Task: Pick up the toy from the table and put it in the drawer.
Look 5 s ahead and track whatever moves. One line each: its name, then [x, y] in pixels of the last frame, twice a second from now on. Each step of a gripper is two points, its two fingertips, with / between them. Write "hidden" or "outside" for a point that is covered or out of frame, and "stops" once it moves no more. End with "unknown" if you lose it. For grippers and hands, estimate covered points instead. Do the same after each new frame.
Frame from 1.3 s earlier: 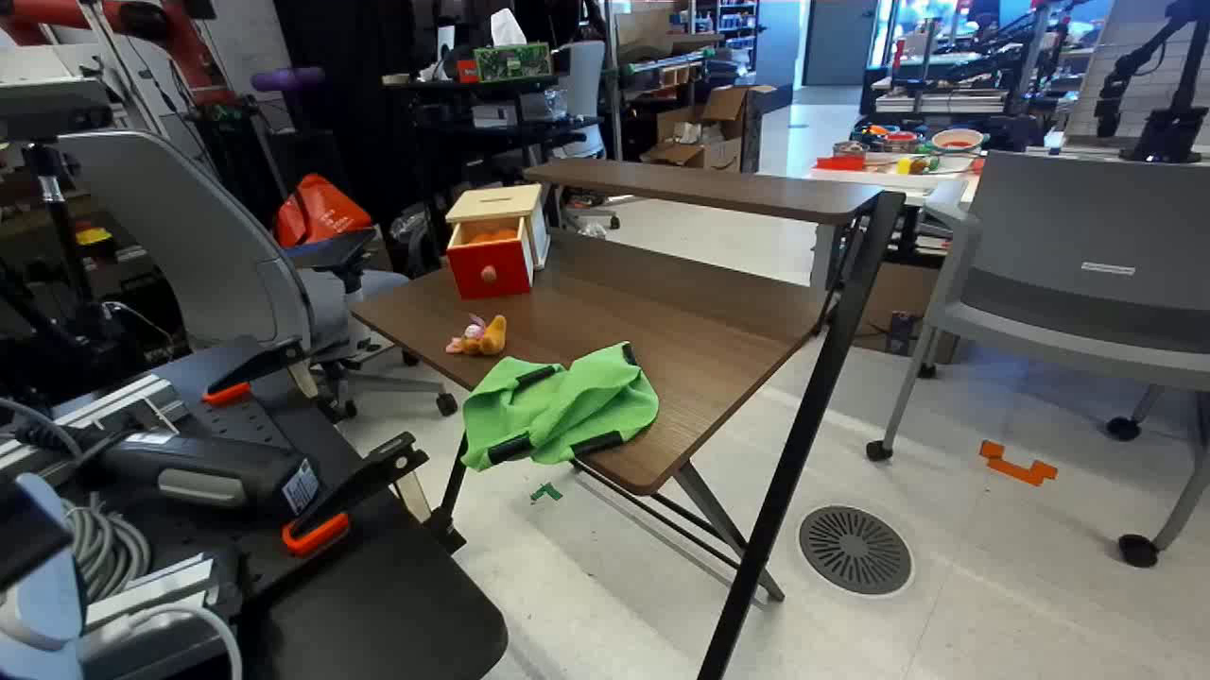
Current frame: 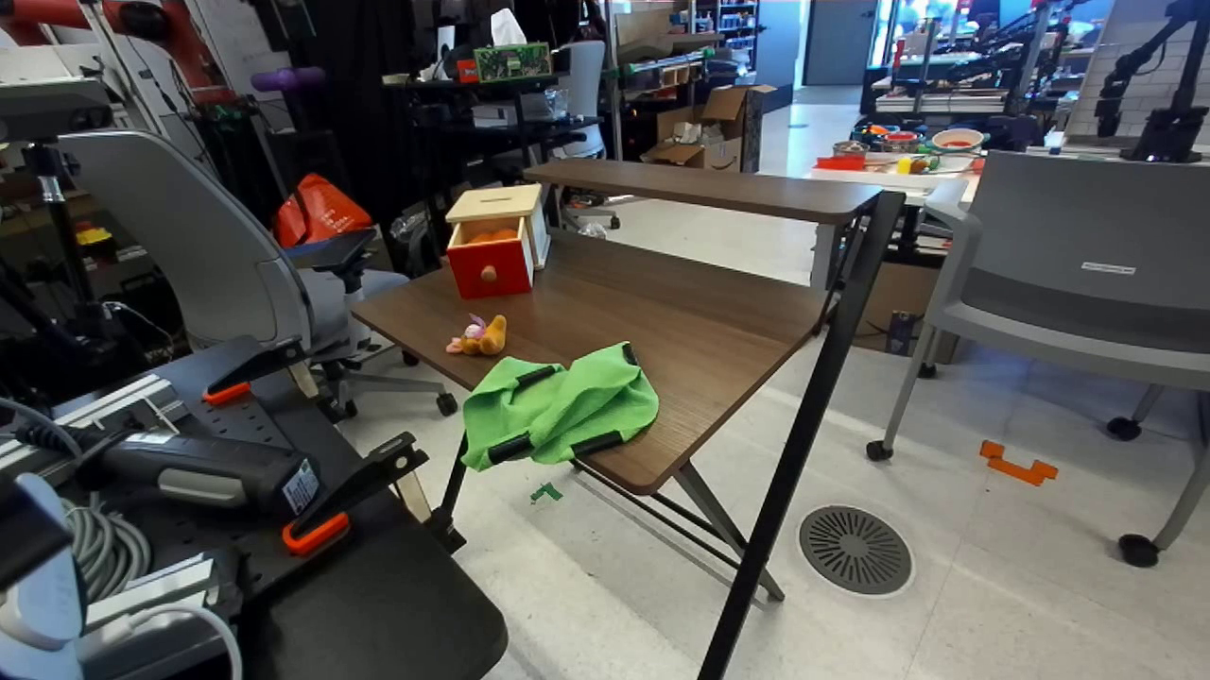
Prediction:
small orange and pink plush toy: [478, 338] [478, 338] [478, 338] [478, 338] [478, 338] [482, 332] [487, 321] [484, 282] [473, 217] [470, 211] [479, 222]
gripper: [307, 38]/[290, 49] [422, 175]/[397, 164] [459, 267]/[436, 246] [472, 320]/[452, 295] [476, 349]/[460, 322] [487, 353]/[475, 329] [486, 350]/[483, 342] [488, 297]/[485, 292] [474, 225]/[470, 221] [475, 221]/[472, 217] [486, 239]/[482, 235]

